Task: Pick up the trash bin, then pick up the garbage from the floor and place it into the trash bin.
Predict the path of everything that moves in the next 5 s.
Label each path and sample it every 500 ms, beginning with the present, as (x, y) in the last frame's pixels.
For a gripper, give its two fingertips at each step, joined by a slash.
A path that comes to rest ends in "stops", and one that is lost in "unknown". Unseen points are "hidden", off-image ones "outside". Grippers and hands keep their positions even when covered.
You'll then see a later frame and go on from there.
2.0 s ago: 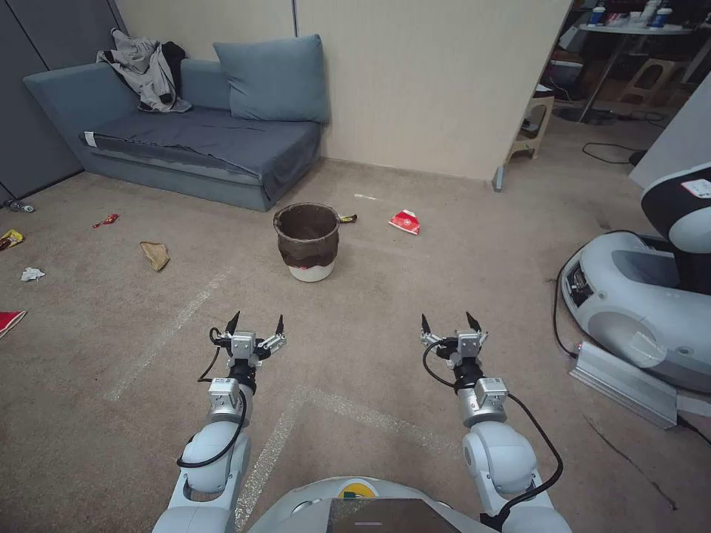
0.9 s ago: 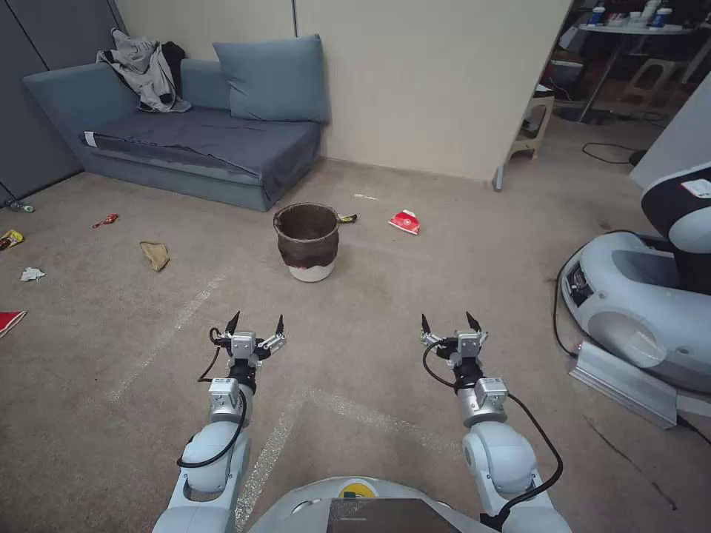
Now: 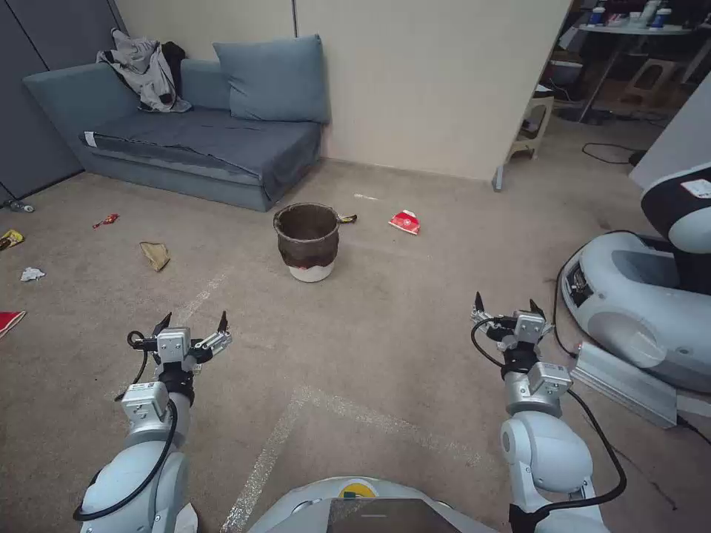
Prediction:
trash bin with dark liner: (307, 241) (307, 241) (307, 241) (307, 241) (306, 247) (304, 254) (302, 267) (300, 280) (297, 296) (294, 314) (291, 328)
flattened red paper cup: (405, 222) (405, 222) (405, 222) (405, 222) (407, 227) (409, 232) (411, 241) (414, 251) (417, 261) (420, 274) (422, 284)
robot's right gripper: (529, 302)/(478, 295) (513, 301)/(464, 296) (511, 300)/(462, 295) (508, 299)/(460, 295) (506, 298)/(458, 294) stops

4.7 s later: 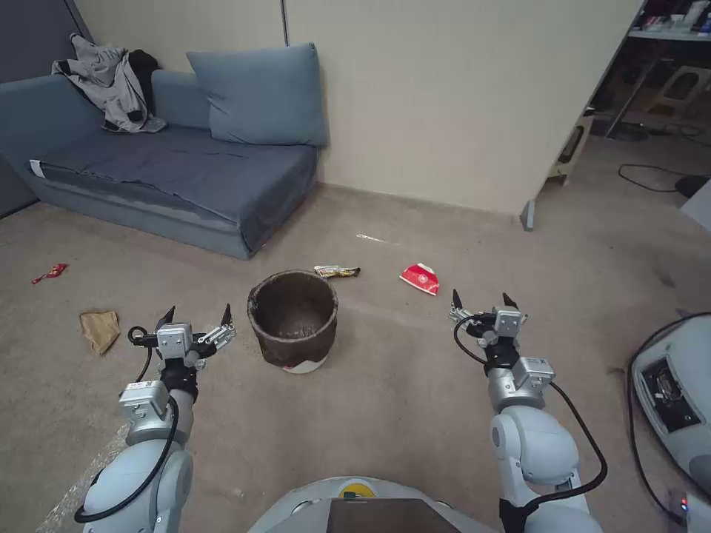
trash bin with dark liner: (292, 321) (290, 333) (288, 346) (288, 351) stops
flattened red paper cup: (421, 279) (423, 287) (425, 295) stops
robot's left gripper: (173, 308)/(229, 303) (173, 309)/(229, 304) (170, 307)/(226, 302) (181, 307)/(231, 302) (195, 318)/(241, 314) (211, 324)/(254, 320) (215, 334)/(258, 329) (224, 338)/(264, 332) (227, 341)/(267, 335) (238, 342)/(261, 338) (248, 342)/(251, 341)
robot's right gripper: (503, 295)/(456, 291) (502, 295)/(454, 291) (503, 294)/(455, 290) (504, 294)/(456, 291) (500, 296)/(453, 292) (493, 298)/(447, 295) (486, 297)/(441, 295) stops

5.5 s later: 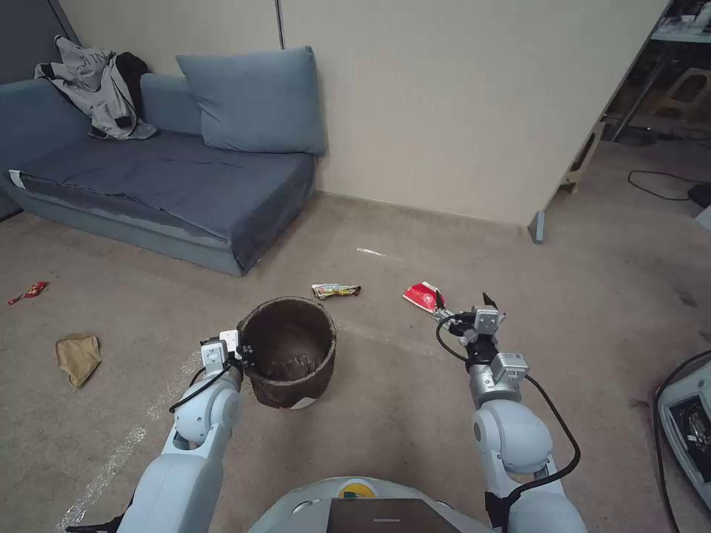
trash bin with dark liner: (287, 351) (281, 345) (274, 336) (262, 331) (254, 331) stops
flattened red paper cup: (425, 299) (425, 299) (425, 299) (425, 299) (425, 299) (425, 299) (425, 299) (427, 302) (428, 310) (431, 319) (436, 332)
robot's left gripper: (245, 344)/(249, 344) (237, 330)/(239, 329) (227, 313)/(230, 313) (208, 311)/(210, 310) (202, 313)/(205, 313) stops
robot's right gripper: (483, 295)/(438, 292) (488, 292)/(443, 289) (498, 294)/(451, 289) stops

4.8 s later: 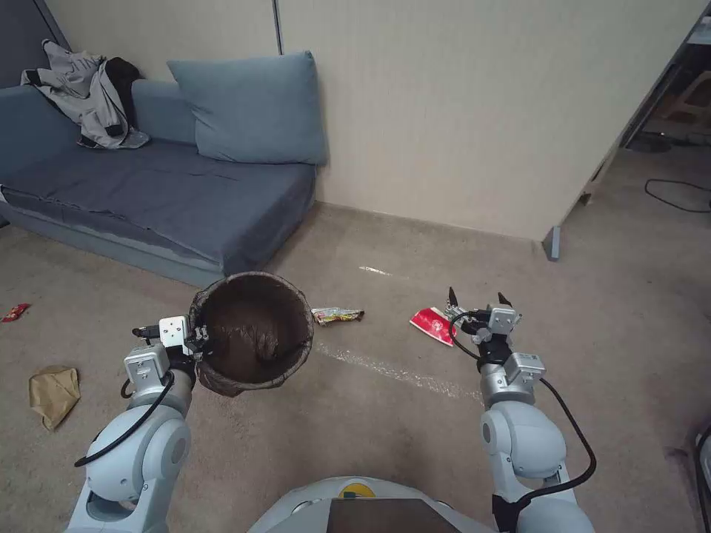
flattened red paper cup: (434, 325) (438, 341) (442, 359) (446, 370) stops
robot's left gripper: (199, 315)/(202, 314) (197, 315)/(200, 314) (193, 314)/(196, 314) (195, 314)/(198, 314) (195, 314)/(197, 314) (191, 317)/(194, 316) (186, 318)/(188, 317) stops
robot's right gripper: (499, 295)/(452, 289) (499, 295)/(452, 290) (499, 295)/(452, 290) (499, 295)/(453, 290) (503, 293)/(458, 293) (483, 299)/(445, 303) (473, 320)/(441, 328) (466, 321)/(436, 330) (452, 337)/(424, 347) (454, 350)/(426, 360) (458, 358)/(430, 366)

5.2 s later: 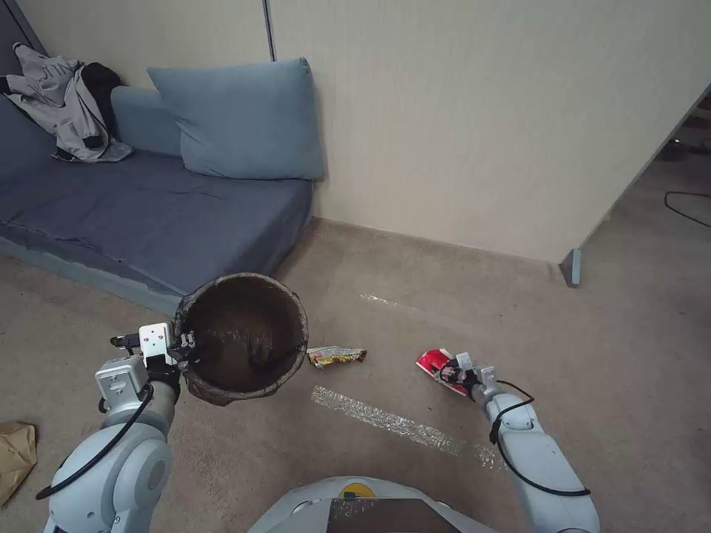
flattened red paper cup: (443, 370) (443, 368) (443, 368) (430, 327) (417, 286) (388, 262) (340, 267) (306, 280) (286, 296) (265, 313) (265, 335)
robot's left gripper: (186, 320)/(189, 319) (187, 319)/(190, 318) (187, 319)/(190, 318) (189, 319)/(192, 319) (190, 320)/(193, 319) (191, 320)/(194, 319) (193, 321)/(195, 321) (195, 324)/(197, 324) stops
robot's right gripper: (458, 360)/(431, 367) (450, 361)/(437, 364) (446, 360)/(446, 360) (447, 318)/(447, 318) (440, 267)/(440, 267) (392, 251)/(392, 251) (341, 258)/(341, 258) (305, 272)/(305, 272) (280, 294)/(280, 294) (264, 308)/(264, 308) (252, 309)/(248, 315)

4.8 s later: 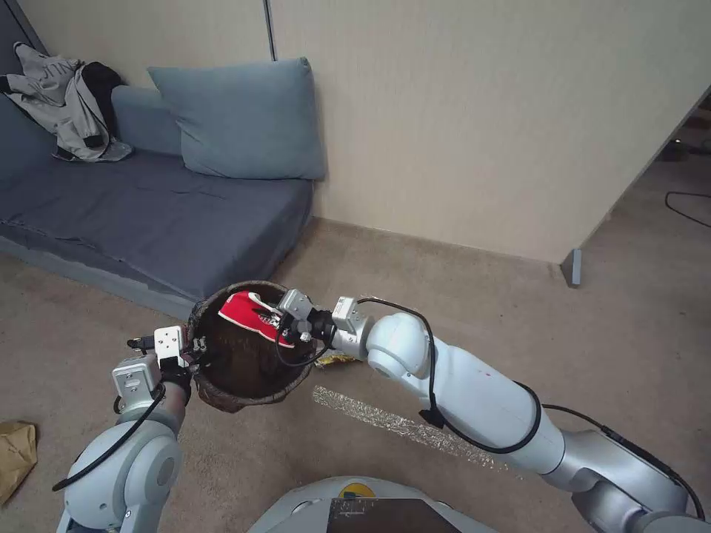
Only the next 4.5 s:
flattened red paper cup: (257, 318) (278, 361) (267, 350) (265, 350) (264, 349) (264, 351) (263, 352) (263, 355) stops
robot's right gripper: (254, 312)/(254, 312) (250, 302)/(237, 322) (260, 287)/(230, 330) (303, 229)/(268, 262) (374, 238)/(343, 261) (381, 271)/(356, 295) (358, 289)/(335, 312) (352, 302)/(331, 326) (348, 310)/(329, 335) (340, 322)/(324, 349)

